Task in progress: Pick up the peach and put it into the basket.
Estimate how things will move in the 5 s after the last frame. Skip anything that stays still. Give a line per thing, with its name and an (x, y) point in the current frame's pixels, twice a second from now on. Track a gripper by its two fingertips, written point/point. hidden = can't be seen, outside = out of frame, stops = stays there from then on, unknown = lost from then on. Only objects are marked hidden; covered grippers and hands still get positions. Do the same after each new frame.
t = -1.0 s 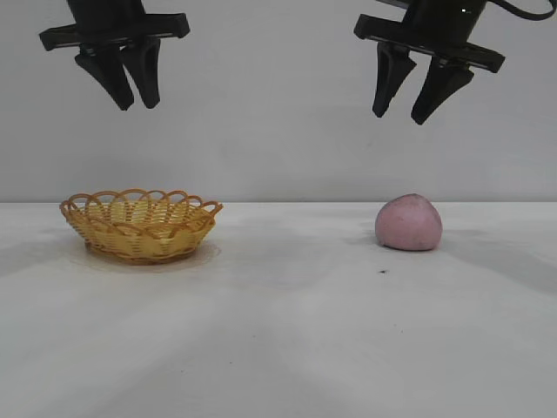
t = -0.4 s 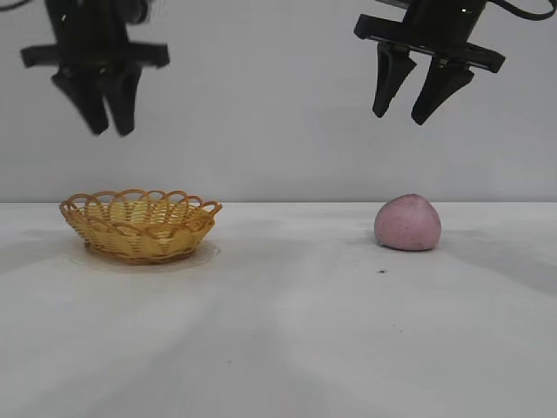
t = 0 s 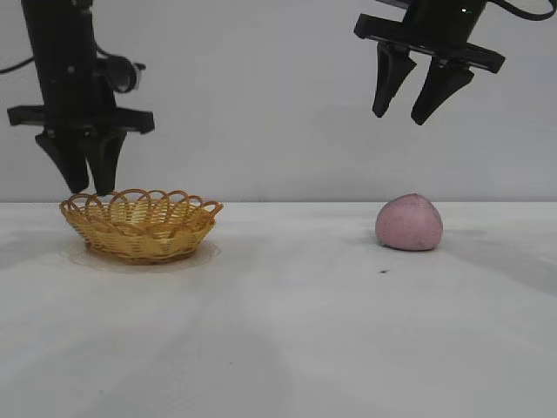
yellow wicker basket: (141, 226) (194, 192) (272, 212) (267, 246) stops
pink peach: (408, 224) (408, 224) (408, 224) (408, 224) (408, 224) (408, 224) (408, 224) (408, 224) (408, 224) (408, 224) (385, 187)
robot's left gripper: (105, 229)/(114, 229) (175, 136)/(175, 136) (198, 238)/(198, 238) (180, 266)/(219, 242) (52, 213)/(98, 204) outside outside stops
robot's right gripper: (379, 123)/(406, 129) (379, 124)/(407, 131) (380, 126)/(408, 132) (381, 126)/(408, 132) (380, 126)/(408, 132) (379, 127)/(407, 134) (380, 129)/(408, 135) (381, 129)/(408, 136) (382, 132)/(410, 139) (392, 137)/(419, 142) (399, 200)/(428, 205)

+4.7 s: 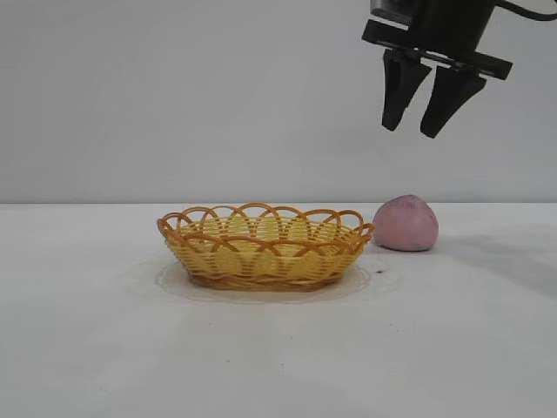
pink peach: (408, 224) (372, 166) (336, 108) (267, 147) (261, 230) stops
robot's right gripper: (394, 140)/(422, 145) (412, 241)/(419, 242) (313, 84)/(313, 84) (266, 212)/(266, 212) (257, 171)/(294, 180) (490, 180)/(531, 181) (522, 113)/outside outside outside stops

